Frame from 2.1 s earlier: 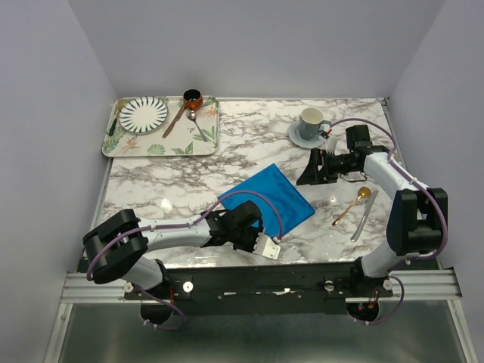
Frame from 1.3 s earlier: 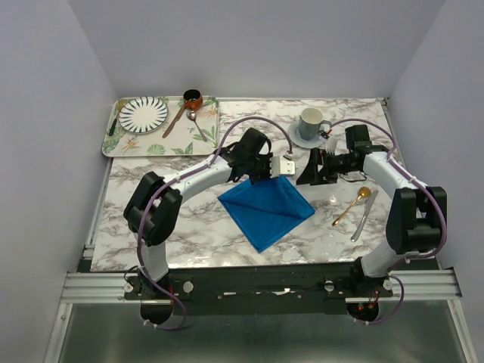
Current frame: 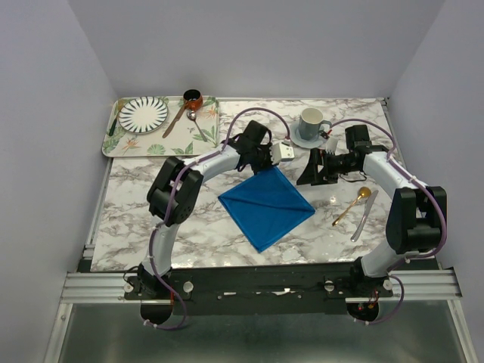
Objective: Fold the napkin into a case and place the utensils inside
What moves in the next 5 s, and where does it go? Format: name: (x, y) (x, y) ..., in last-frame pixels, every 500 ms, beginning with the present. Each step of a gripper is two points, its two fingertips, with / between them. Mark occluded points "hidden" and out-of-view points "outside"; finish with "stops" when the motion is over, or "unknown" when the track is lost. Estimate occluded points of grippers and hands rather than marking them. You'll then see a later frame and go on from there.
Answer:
robot's left gripper: (268, 168)/(268, 168) (266, 165)/(267, 168) (237, 138)/(247, 146) (255, 192)/(262, 191) (258, 192)/(264, 190) (249, 196)/(255, 191) (246, 195)/(251, 190) (243, 195)/(248, 190) (258, 189)/(263, 187) (264, 206)/(270, 202) (251, 204)/(256, 198)
robot's right gripper: (298, 182)/(311, 184) (298, 182)/(311, 184) (298, 179)/(309, 178) (274, 195)/(281, 199) (267, 197)/(274, 206) (271, 198)/(277, 208) (281, 198)/(286, 209) (285, 200)/(290, 211) stops

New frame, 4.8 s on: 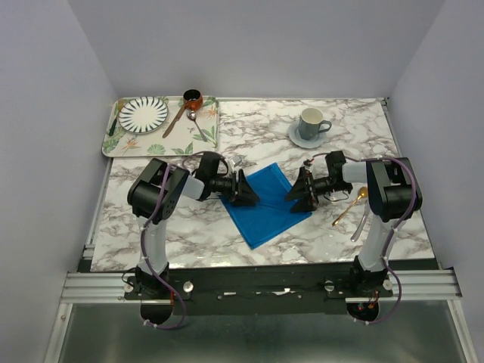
blue cloth napkin: (265, 204) (265, 205) (264, 206) (262, 207) (264, 227) (265, 231) (264, 231) (263, 231) stops
robot's left gripper: (254, 203)/(259, 199) (249, 200)/(252, 194) (255, 174)/(258, 176) (242, 193)/(244, 195) (238, 223)/(243, 229) (255, 186)/(260, 195) (288, 189)/(287, 202) (286, 205)/(285, 210) (282, 209)/(282, 209) stops
robot's right gripper: (285, 199)/(291, 210) (285, 199)/(291, 210) (287, 189)/(294, 192) (295, 195)/(305, 197) (297, 201)/(309, 200) (300, 208)/(312, 207) (307, 208)/(318, 214) (306, 208)/(316, 215) (305, 207)/(315, 215) (299, 203)/(311, 212) (295, 206)/(306, 212)

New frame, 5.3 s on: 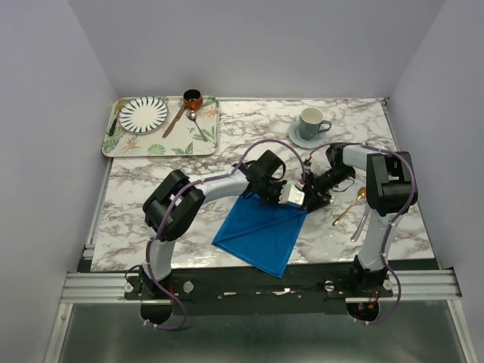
blue cloth napkin: (260, 230) (260, 228) (259, 228) (257, 231) (259, 230) (261, 228) (267, 233) (270, 236) (271, 233) (270, 220) (269, 208)
robot's left gripper: (280, 206)/(280, 206) (279, 204)/(279, 204) (275, 195)/(274, 205) (233, 176)/(239, 187) (236, 176)/(241, 185) (243, 179)/(248, 184) (241, 192)/(244, 195) (242, 202)/(245, 205) (242, 205)/(244, 208) (241, 209)/(242, 210) (240, 198)/(240, 198)
robot's right gripper: (298, 209)/(306, 212) (296, 210)/(304, 213) (300, 211)/(300, 211) (298, 215)/(298, 215) (299, 212)/(299, 212) (299, 209)/(299, 209) (300, 207)/(300, 207) (299, 205)/(299, 205) (299, 205)/(299, 205) (299, 205)/(299, 205) (300, 197)/(300, 197)

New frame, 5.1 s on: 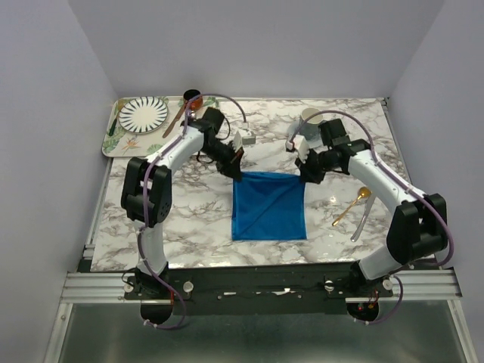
blue cloth napkin: (269, 206) (266, 142) (265, 152) (263, 150) (263, 139) (260, 141) (256, 165) (255, 181) (254, 189) (251, 194) (251, 195)
robot's left gripper: (241, 179)/(241, 179) (241, 115)/(241, 115) (237, 172)/(237, 172) (236, 100)/(236, 100) (233, 96)/(233, 96) (230, 152)/(230, 152) (230, 189)/(230, 189) (228, 211)/(228, 211) (226, 218)/(226, 218) (223, 219)/(221, 229) (216, 207)/(216, 214)
robot's right gripper: (301, 179)/(301, 179) (305, 126)/(305, 126) (299, 174)/(299, 174) (302, 105)/(302, 105) (297, 88)/(297, 88) (291, 150)/(291, 150) (290, 182)/(290, 182) (289, 200)/(289, 200) (287, 213)/(287, 213) (293, 224)/(290, 210) (293, 220)/(294, 204)

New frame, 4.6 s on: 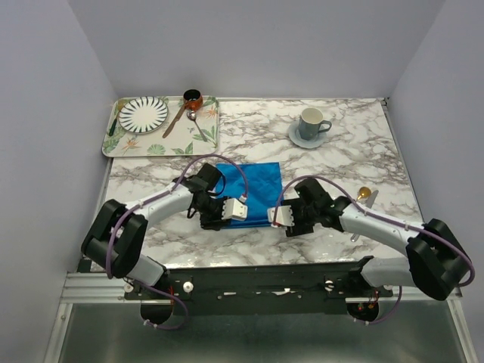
blue cloth napkin: (250, 195) (251, 195) (251, 196) (251, 196) (252, 197) (252, 197) (252, 197) (254, 203) (255, 206) (256, 209) (257, 214)
robot's left gripper: (221, 219)/(219, 230) (217, 207)/(218, 212) (224, 207)/(226, 210) (224, 215)/(225, 218) (215, 224)/(216, 226) (218, 215)/(219, 218) (220, 227)/(220, 230) (232, 239)/(232, 242) (250, 212)/(251, 217) (227, 210)/(228, 213) (236, 235)/(237, 238)
robot's right gripper: (295, 227)/(292, 208) (290, 215)/(292, 202) (279, 213)/(283, 207) (277, 223)/(283, 219) (277, 224)/(283, 220) (278, 223)/(283, 220) (278, 223)/(283, 220) (285, 201)/(295, 197) (297, 211)/(310, 210) (294, 216)/(307, 217) (287, 198)/(296, 199)

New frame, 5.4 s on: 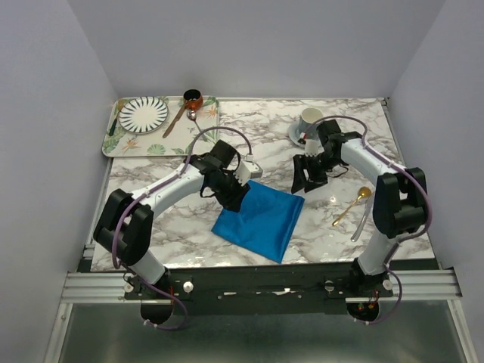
blue cloth napkin: (259, 219) (259, 219) (254, 216) (253, 214) stops
robot's left gripper: (236, 206)/(239, 211) (229, 197)/(234, 202) (225, 198)/(230, 203) (221, 197)/(229, 203) (203, 169)/(221, 181) (206, 184)/(220, 198) (210, 187)/(221, 200) (216, 187)/(225, 198) (217, 190)/(226, 198) (216, 189)/(224, 196) (214, 188)/(222, 195)
robot's right gripper: (292, 192)/(304, 192) (292, 206)/(304, 208) (292, 203)/(292, 203) (284, 190)/(290, 188) (293, 187)/(305, 180) (298, 187)/(312, 176) (288, 189)/(300, 185) (283, 193)/(294, 192) (282, 196)/(288, 197) (284, 196)/(287, 197) (279, 196)/(288, 197)

